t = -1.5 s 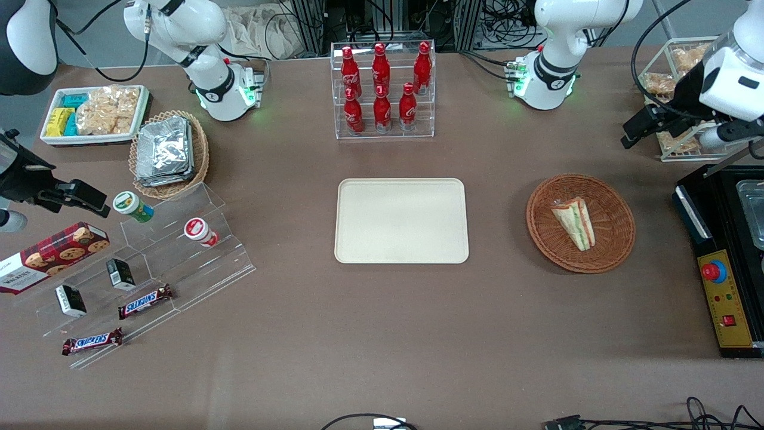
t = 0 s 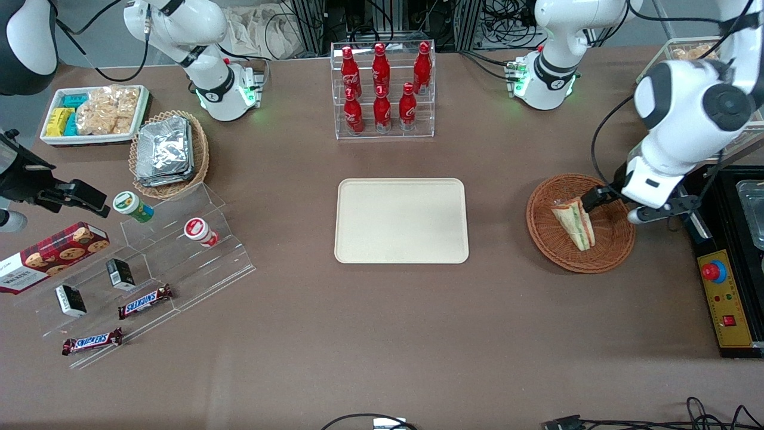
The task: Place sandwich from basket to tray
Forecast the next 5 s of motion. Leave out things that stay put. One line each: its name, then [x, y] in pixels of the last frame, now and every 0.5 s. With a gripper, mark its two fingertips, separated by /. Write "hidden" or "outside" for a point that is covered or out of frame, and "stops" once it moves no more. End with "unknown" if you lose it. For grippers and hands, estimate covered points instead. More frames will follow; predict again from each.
triangular sandwich: [575, 222] [575, 222] [575, 222] [576, 222] [583, 220] [606, 203] [603, 174] [512, 166] [468, 185] [457, 210] [452, 219]
gripper: [587, 209]/[622, 200] [570, 215]/[601, 207] [570, 217]/[598, 207] [569, 218]/[593, 209] [577, 218]/[586, 215] [601, 199]/[608, 196] [625, 163]/[633, 160] [499, 146]/[507, 144] [453, 164]/[461, 164] [454, 198]/[461, 197] [444, 206]/[450, 205]

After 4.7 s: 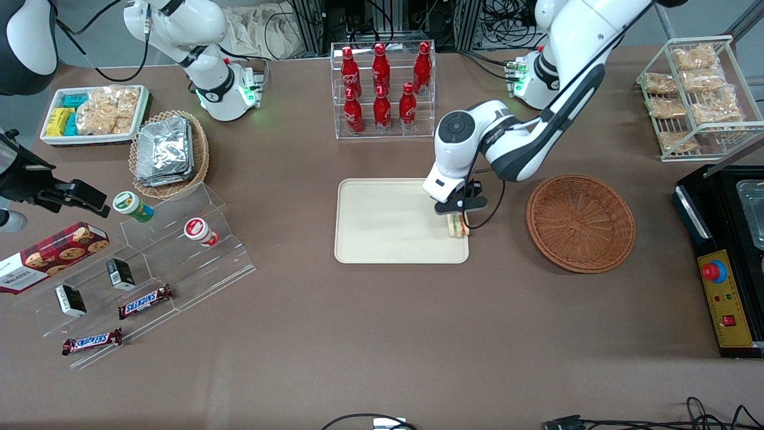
gripper: [452, 204]/[459, 203] [443, 206]/[449, 206] [440, 208]/[454, 207] [434, 215]/[466, 210] [463, 205]/[500, 194] [557, 197]/[599, 184] [608, 191]/[650, 173] [616, 187]/[662, 176] [643, 200]/[688, 189] [651, 202]/[695, 189] [673, 191]/[721, 178]

